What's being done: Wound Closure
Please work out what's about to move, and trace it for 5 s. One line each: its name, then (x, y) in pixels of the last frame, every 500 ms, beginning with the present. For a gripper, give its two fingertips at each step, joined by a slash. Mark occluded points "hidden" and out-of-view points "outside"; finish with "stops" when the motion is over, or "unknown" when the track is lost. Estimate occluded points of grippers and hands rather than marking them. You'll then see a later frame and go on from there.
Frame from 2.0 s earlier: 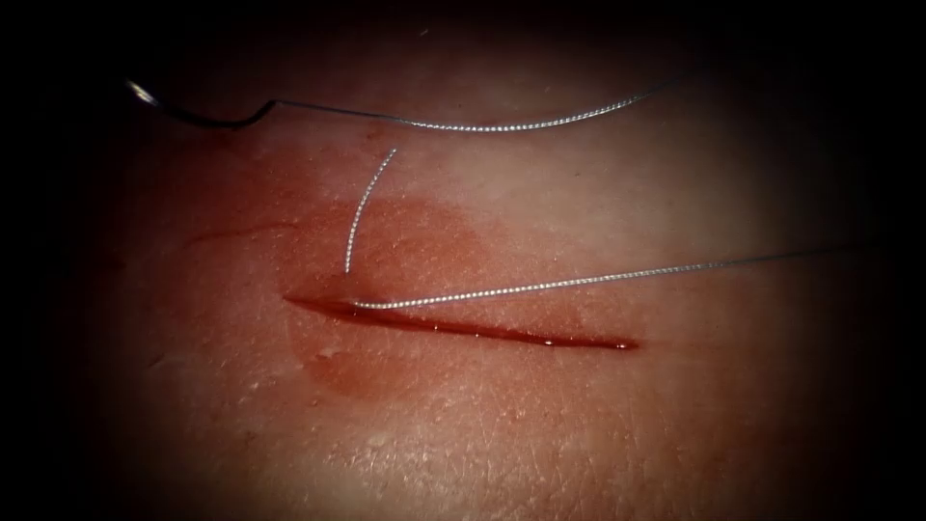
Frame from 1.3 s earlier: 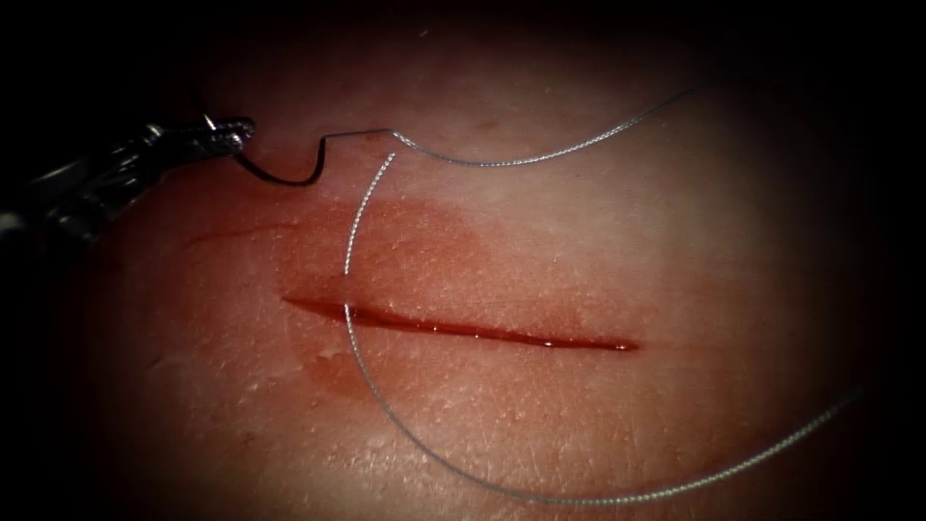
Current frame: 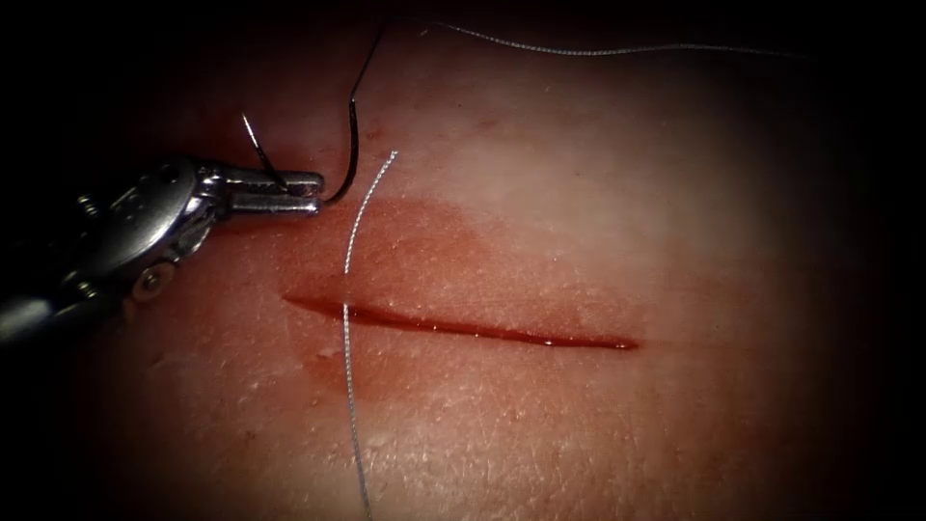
curved suture needle: (307, 164) (333, 171) (358, 178) (381, 187) (388, 200) (395, 214) (399, 225) (390, 228) (381, 231) (365, 229) (354, 224)
braided suture thread: (485, 232) (472, 234) (459, 237) (447, 239) (440, 242) (433, 244) (421, 247) (394, 253) (367, 259) (356, 260) (353, 260)
left gripper: (323, 181)/(318, 207) (345, 205)/(340, 230) (367, 229)/(362, 253) (385, 244)/(377, 278) (385, 221)/(366, 308) (385, 197)/(356, 338) (378, 182)/(343, 356) (342, 201)/(323, 329) (307, 220)/(302, 302) (324, 289)/(316, 339) (331, 305)/(329, 317)
right gripper: outside outside outside (461, 204)/(439, 178) (436, 191)/(421, 172) (411, 177)/(402, 166) (389, 163)/(385, 159) (382, 144)/(373, 152) (375, 125)/(360, 145) (351, 131)/(337, 153) (337, 121)/(323, 144)

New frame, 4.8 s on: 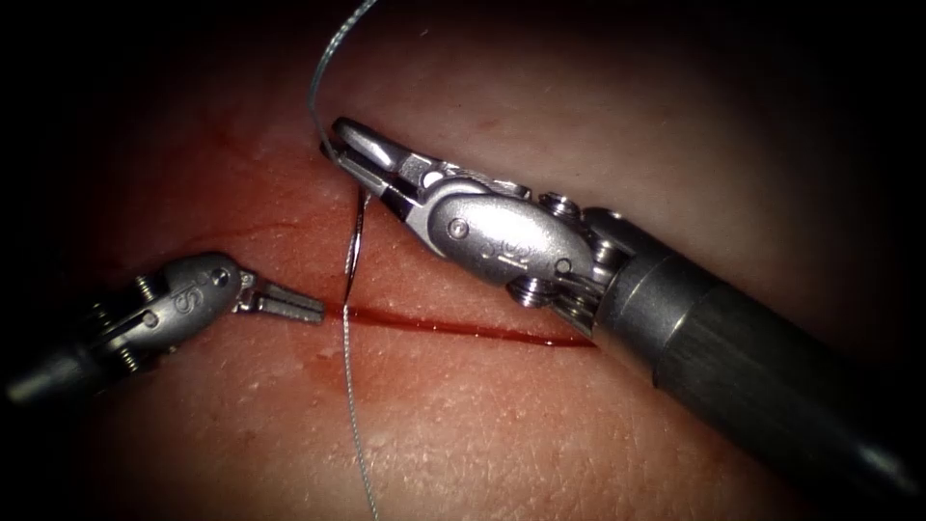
curved suture needle: (354, 224) (354, 223) (348, 223) (332, 230) (329, 246) (335, 247) (330, 247) (328, 252) (330, 257) (332, 263) (331, 265)
braided suture thread: (352, 260) (354, 260) (358, 260) (354, 260) (345, 256) (343, 253) (339, 252) (342, 247) (350, 240) (358, 234) (355, 249)
left gripper: (324, 305)/(323, 318) (342, 304)/(340, 315) (347, 311)/(343, 319) (331, 326)/(324, 332) (322, 332)/(314, 337) (336, 314)/(330, 321) (338, 308)/(333, 315) (331, 314)/(326, 320) (329, 317)/(323, 323) stops
right gripper: (336, 123)/(323, 146) (339, 118)/(324, 141) (335, 116)/(319, 140) (311, 130)/(299, 153) (295, 156)/(286, 179) (295, 158)/(287, 182) (285, 155)/(278, 178) (281, 164)/(274, 187) (286, 176)/(279, 199) (290, 188)/(284, 211) (299, 190)/(293, 213)

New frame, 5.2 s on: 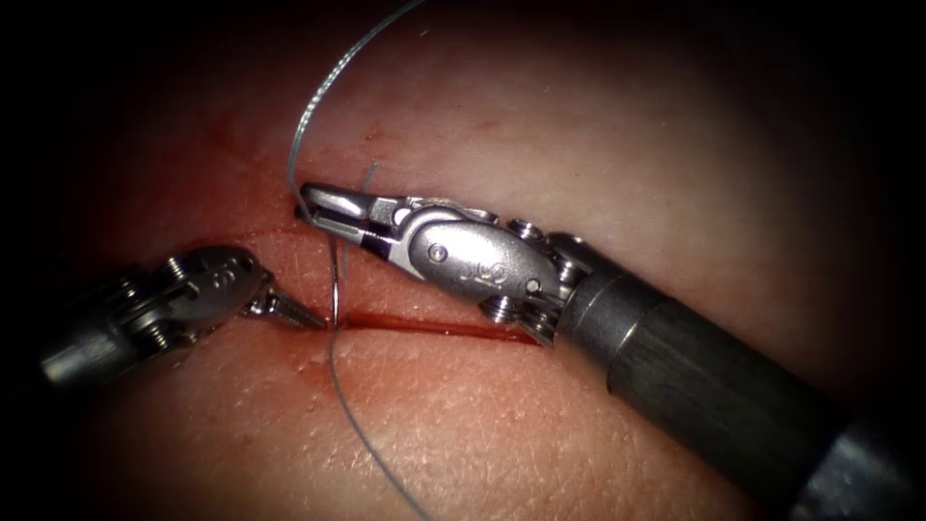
curved suture needle: (330, 265) (337, 256) (340, 254) (343, 252) (343, 248) (343, 249) (339, 255) (336, 262) (332, 268) (327, 274) (327, 278)
braided suture thread: (350, 260) (357, 260) (360, 260) (364, 262) (373, 266) (379, 268) (372, 265) (365, 262) stops
left gripper: (328, 323)/(323, 329) (318, 288)/(304, 359) (318, 310)/(311, 343) (321, 308)/(315, 326) (328, 300)/(324, 311) (337, 308)/(333, 317) (330, 314)/(326, 323) (323, 320)/(318, 329) stops
right gripper: (304, 188)/(297, 211) (318, 168)/(311, 190) (320, 163)/(313, 185) (324, 157)/(315, 181) (326, 154)/(317, 177) (324, 156)/(316, 179) (318, 166)/(311, 190) (311, 177)/(306, 200) (305, 186)/(301, 209) (299, 193)/(295, 217) (301, 198)/(297, 221)

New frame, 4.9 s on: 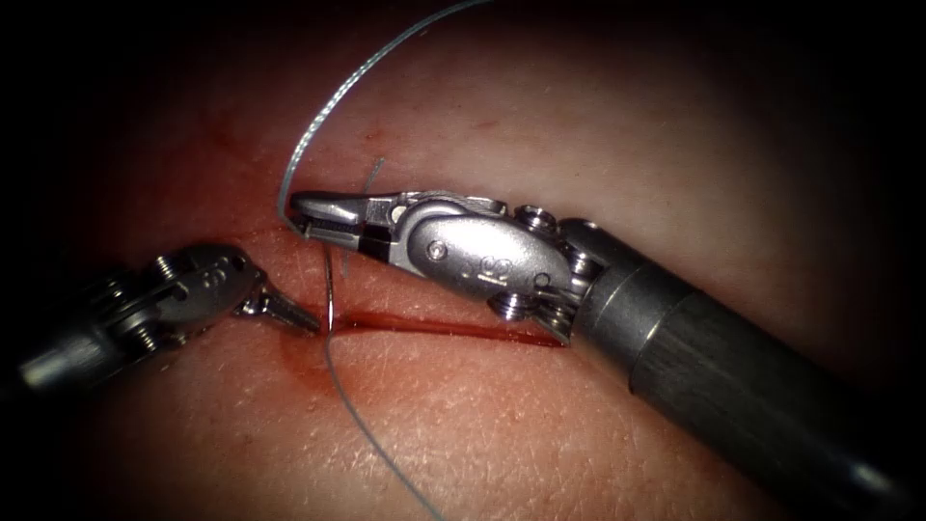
curved suture needle: (324, 278) (336, 277) (349, 276) (344, 283) (339, 290) (344, 304) (355, 299) (358, 298) (359, 299) (303, 248) (233, 184)
braided suture thread: (362, 258) (369, 260) (376, 263) (373, 263) (370, 263) (404, 249) (447, 240) (464, 245) (475, 252) (490, 266) (506, 282)
left gripper: (321, 323)/(317, 331) (320, 323)/(316, 332) (320, 324)/(315, 333) (322, 327)/(317, 337) (325, 331)/(319, 342) (297, 267)/(291, 306) (304, 260)/(269, 352) (322, 294)/(291, 368) (339, 334)/(323, 370) (285, 226)/(275, 248) (213, 82)/(205, 94)
right gripper: (294, 200)/(291, 223) (328, 192)/(322, 215) (362, 185)/(353, 207) (357, 194)/(348, 213) (353, 202)/(344, 219) (363, 230)/(356, 244) (374, 238)/(368, 248) (369, 248)/(364, 256) (361, 260)/(356, 266) (404, 185)/(380, 218) (462, 88)/(412, 156)

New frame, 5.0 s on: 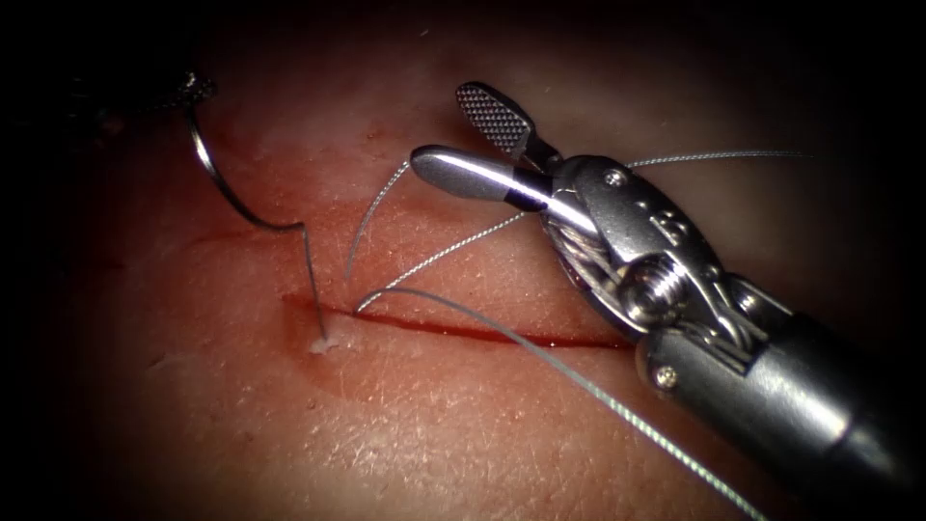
curved suture needle: (233, 184) (168, 61) (187, 68) (192, 76) (194, 81) (198, 94) (207, 124) (204, 123) (227, 100) (256, 104) (282, 109)
braided suture thread: (506, 282) (485, 275) (470, 260) (467, 260) (466, 260) (460, 263) (449, 253) (441, 253) (492, 260) (510, 253) (527, 249)
left gripper: (213, 82)/(205, 94) (98, 29)/(91, 41) (110, 30)/(104, 42) (114, 36)/(107, 47) (116, 39)/(109, 51) (116, 48)/(109, 60) (116, 68)/(109, 80) (111, 68)/(104, 80) (140, 94)/(135, 107) (165, 74)/(159, 88) (194, 67)/(188, 82)
right gripper: (462, 88)/(412, 156) (424, 67)/(392, 117) (337, 321)/(323, 346) (340, 316)/(319, 348) (324, 312)/(309, 334) (324, 230)/(316, 244) (337, 58)/(326, 77) (343, 0)/(328, 17) (648, 175)/(638, 192) (691, 142)/(660, 203) (519, 203)/(481, 301)

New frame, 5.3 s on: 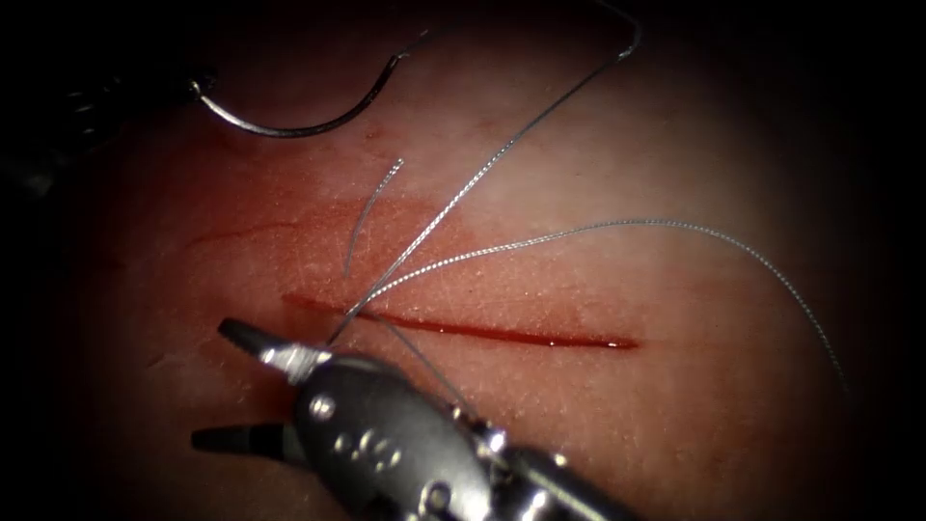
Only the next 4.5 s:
braided suture thread: (535, 249) (538, 251) (541, 253) (544, 253) (546, 253) (546, 249) (575, 270) (586, 286) (570, 295) (553, 304)
right gripper: (223, 326)/(192, 439) (282, 309)/(242, 403) (341, 293)/(293, 367) (360, 300)/(317, 361) (352, 321)/(324, 375) (323, 339)/(315, 350) (606, 396)/(598, 406) (776, 430)/(768, 440) outside outside

